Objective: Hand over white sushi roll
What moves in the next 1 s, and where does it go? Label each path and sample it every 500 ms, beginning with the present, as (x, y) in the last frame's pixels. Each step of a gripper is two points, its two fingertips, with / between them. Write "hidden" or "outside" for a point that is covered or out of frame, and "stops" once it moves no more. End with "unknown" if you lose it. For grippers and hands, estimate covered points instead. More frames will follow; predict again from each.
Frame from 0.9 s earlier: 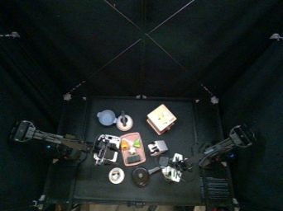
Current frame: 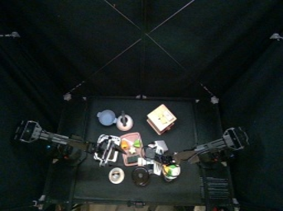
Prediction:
left gripper: (127, 154)/(127, 153) (134, 153)/(134, 151) (138, 151)/(138, 150)
right gripper: (138, 164)/(138, 159) (129, 160)/(130, 156) (126, 156)/(127, 152)

